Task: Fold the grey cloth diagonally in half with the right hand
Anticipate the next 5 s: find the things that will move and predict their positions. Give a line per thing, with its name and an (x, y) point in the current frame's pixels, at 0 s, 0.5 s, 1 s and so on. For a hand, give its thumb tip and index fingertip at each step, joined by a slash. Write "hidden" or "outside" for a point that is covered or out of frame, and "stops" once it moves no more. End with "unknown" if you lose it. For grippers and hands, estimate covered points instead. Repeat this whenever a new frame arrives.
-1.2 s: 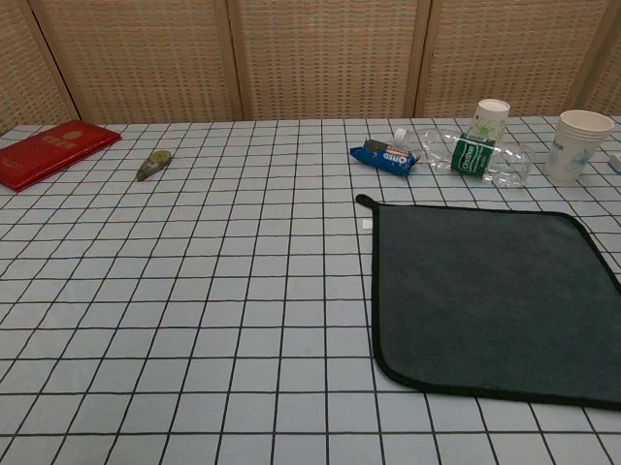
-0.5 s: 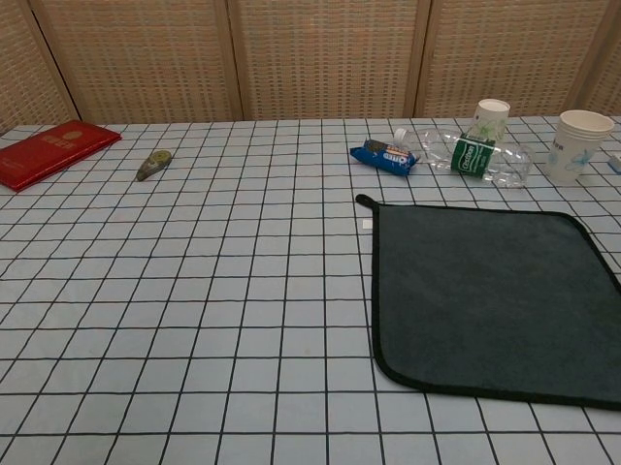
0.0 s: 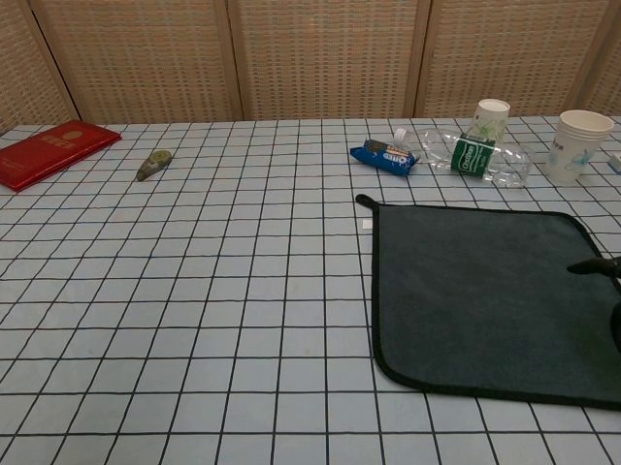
grey cloth with yellow underside: (501, 302) (501, 302) (501, 302) (501, 302) (500, 302) (494, 296) (476, 281) (463, 273) (456, 267) (454, 264) (452, 261)
five-fingered robot hand: (619, 380)/(619, 360) (619, 395)/(619, 381) (619, 396)/(619, 385) (619, 387)/(619, 378) (619, 372)/(619, 365) (602, 316)/(600, 310) (531, 240)/(527, 235) (469, 222)/(464, 217) (434, 218)/(429, 214) (422, 216)/(418, 211) (414, 214)/(409, 209)

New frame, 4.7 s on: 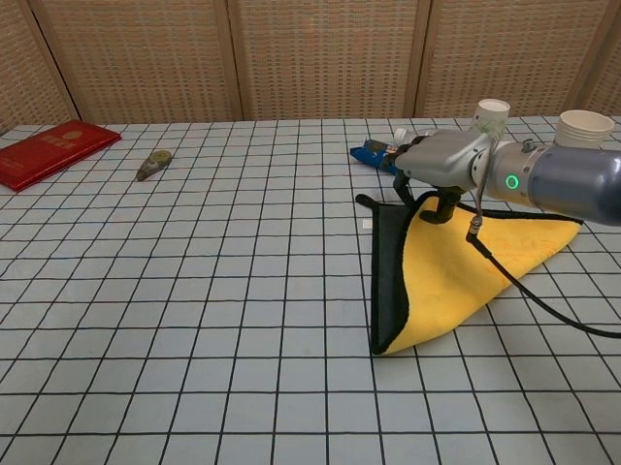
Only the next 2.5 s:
five-fingered robot hand: (420, 215)/(415, 210) (410, 214)/(405, 208) (412, 224)/(394, 206) (412, 211)/(376, 173) (467, 180)/(413, 112) (552, 163)/(490, 67)

